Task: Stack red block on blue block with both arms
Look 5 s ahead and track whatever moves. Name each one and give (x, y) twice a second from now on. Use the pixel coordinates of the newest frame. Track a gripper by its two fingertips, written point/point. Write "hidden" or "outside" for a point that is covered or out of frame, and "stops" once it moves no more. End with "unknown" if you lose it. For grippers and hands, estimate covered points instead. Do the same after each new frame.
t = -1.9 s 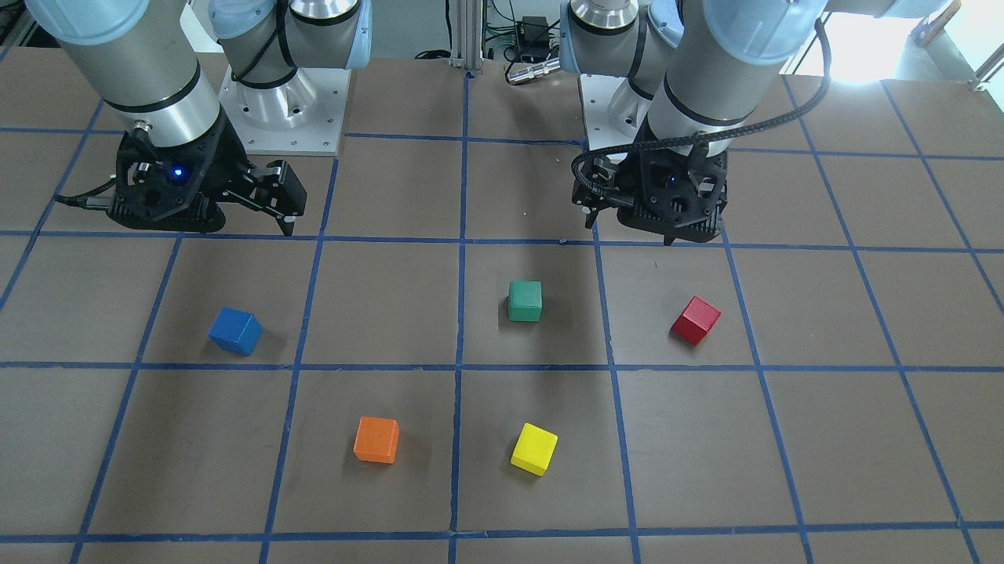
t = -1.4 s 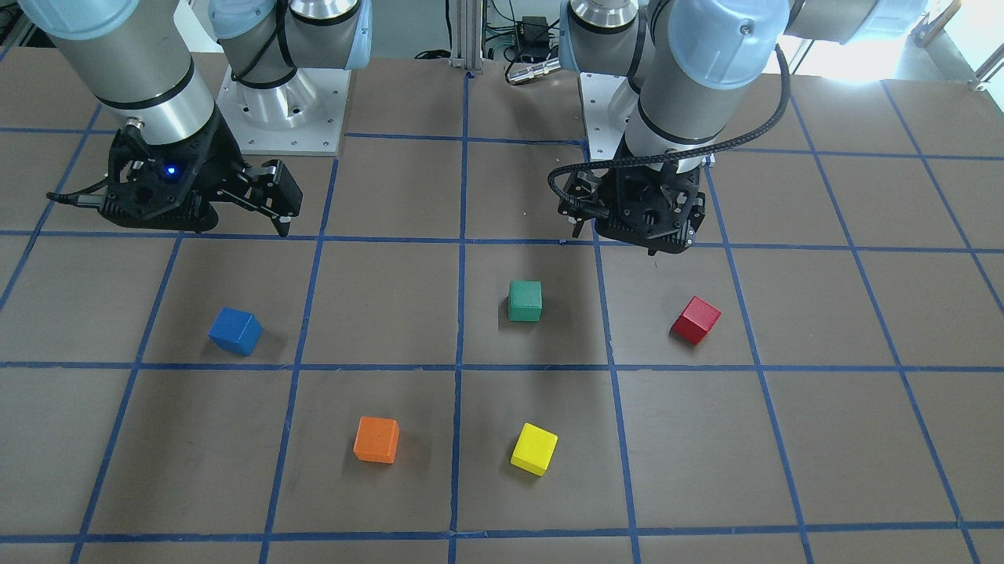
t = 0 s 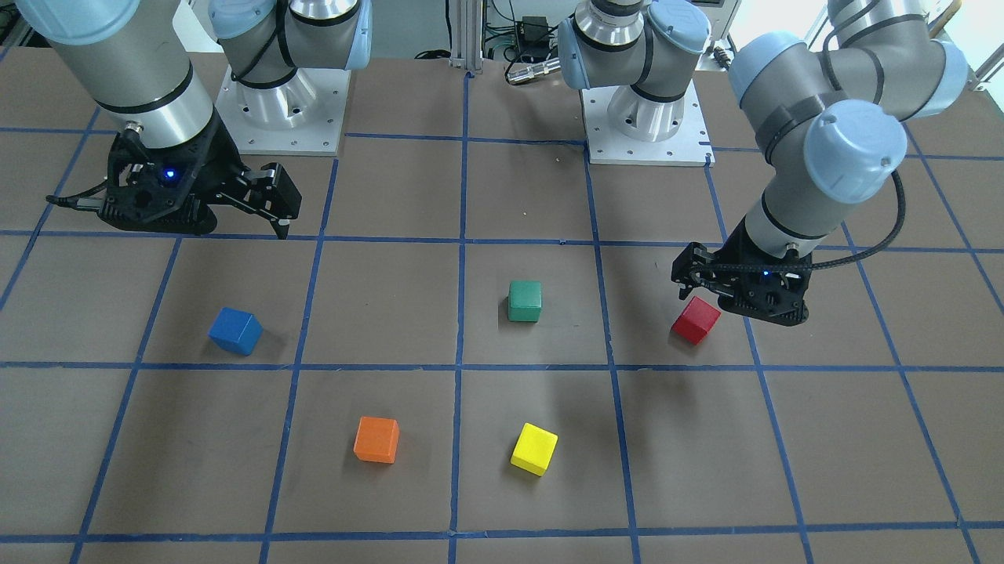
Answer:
red block: (696, 320) (696, 320) (696, 320) (696, 320) (698, 319) (699, 318) (681, 320) (606, 329) (530, 326) (454, 324) (430, 323)
robot's left gripper: (748, 307)/(686, 294) (753, 306)/(699, 316) (726, 306)/(685, 329) (721, 303)/(686, 326) (722, 304)/(691, 326) (713, 306)/(690, 323) (719, 319)/(692, 329) (615, 322)/(580, 325) (492, 317)/(458, 320) (455, 315)/(422, 317) (451, 321)/(419, 322)
robot's right gripper: (282, 231)/(205, 229) (279, 234)/(202, 232) (280, 233)/(203, 231) (280, 233)/(203, 231) (280, 232)/(204, 230) (278, 231)/(201, 229) (276, 232)/(199, 229) (271, 233)/(193, 230) (245, 232)/(167, 227) stops

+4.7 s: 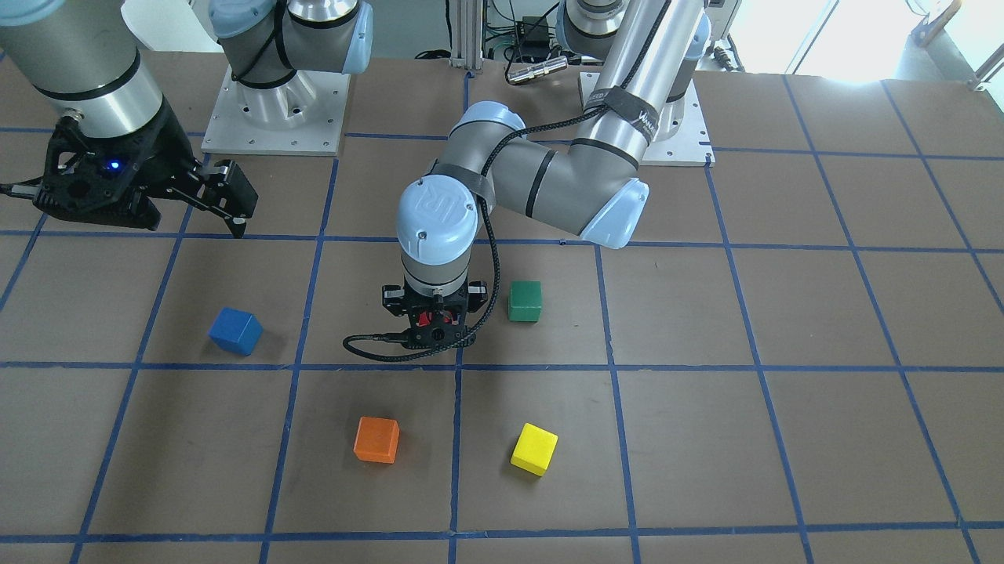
red block: (430, 323) (430, 323) (430, 323) (430, 323) (430, 323) (430, 323) (426, 324) (423, 325) (365, 313) (285, 305) (205, 297)
robot's left gripper: (453, 316)/(421, 318) (453, 322)/(414, 324) (517, 310)/(455, 314) (639, 276)/(570, 280) (699, 234)/(627, 230) (700, 234)/(631, 230) (697, 239)/(629, 237) (696, 245)/(628, 243) stops
robot's right gripper: (239, 230)/(160, 225) (239, 230)/(160, 225) (271, 233)/(196, 230) (361, 251)/(293, 254) (429, 284)/(369, 289) (455, 308)/(398, 312) (452, 307)/(400, 311) (440, 309)/(408, 312) (381, 296)/(344, 297) (236, 280)/(196, 274) (216, 287)/(179, 281)

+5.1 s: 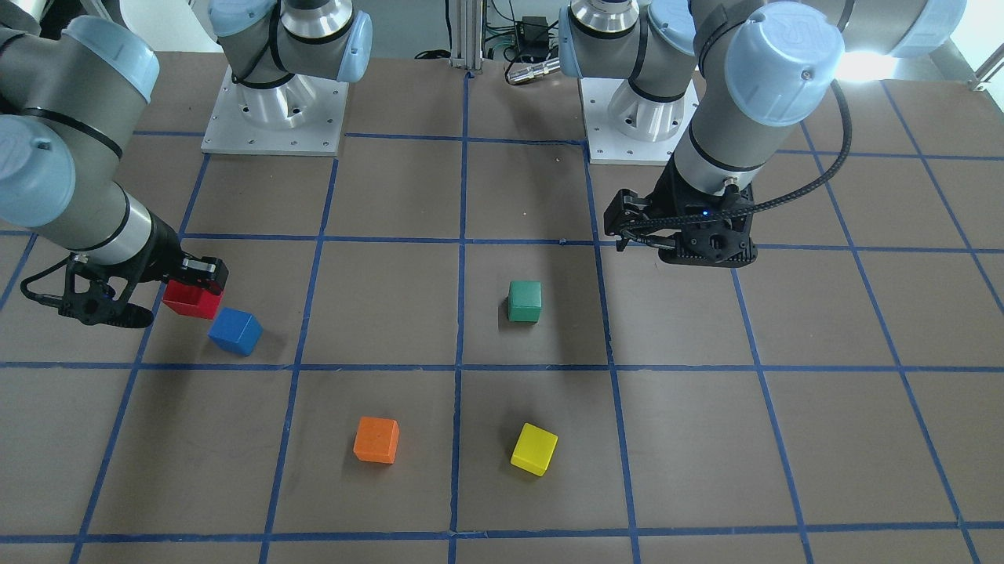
red block: (193, 296) (202, 303) (210, 310) (213, 313) (215, 315) stops
robot's right gripper: (217, 289)/(180, 283) (226, 300)/(190, 295) (233, 301)/(198, 296) (237, 302)/(203, 297) (236, 307)/(202, 303) (237, 315)/(203, 310) (236, 316)/(202, 311) (239, 312)/(205, 307) (241, 310)/(207, 305) (243, 310)/(203, 304) (227, 298)/(164, 289)

